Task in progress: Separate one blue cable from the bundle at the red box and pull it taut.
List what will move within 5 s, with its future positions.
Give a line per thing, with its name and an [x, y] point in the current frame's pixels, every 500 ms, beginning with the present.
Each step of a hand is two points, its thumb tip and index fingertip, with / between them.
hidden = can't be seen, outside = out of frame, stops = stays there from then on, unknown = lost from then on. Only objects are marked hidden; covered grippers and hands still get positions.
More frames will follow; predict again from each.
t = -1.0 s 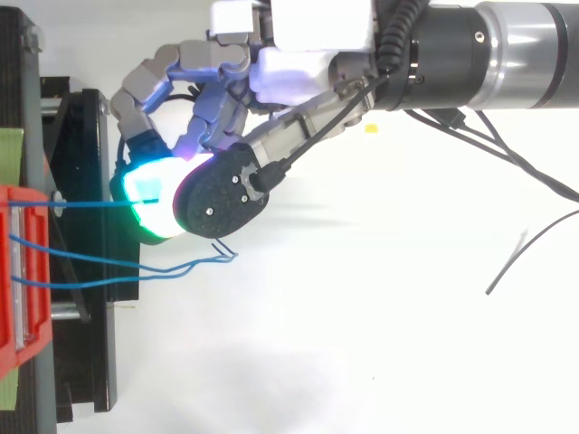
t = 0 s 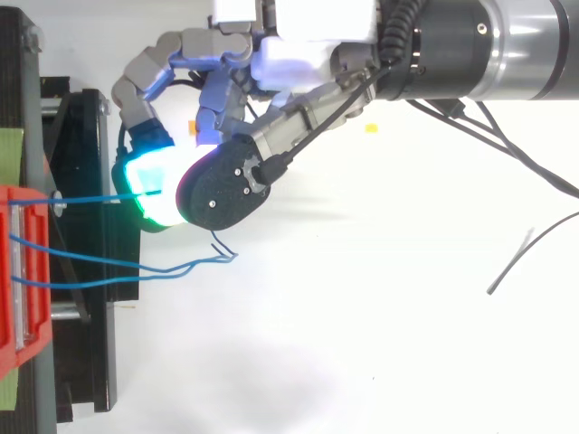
blue cable: [119, 196] [124, 197] [149, 203] [165, 208] stops
robot hand: [186, 209]/[163, 220] [194, 205]/[169, 212] [268, 206]/[244, 199] [300, 204]/[278, 198] stops

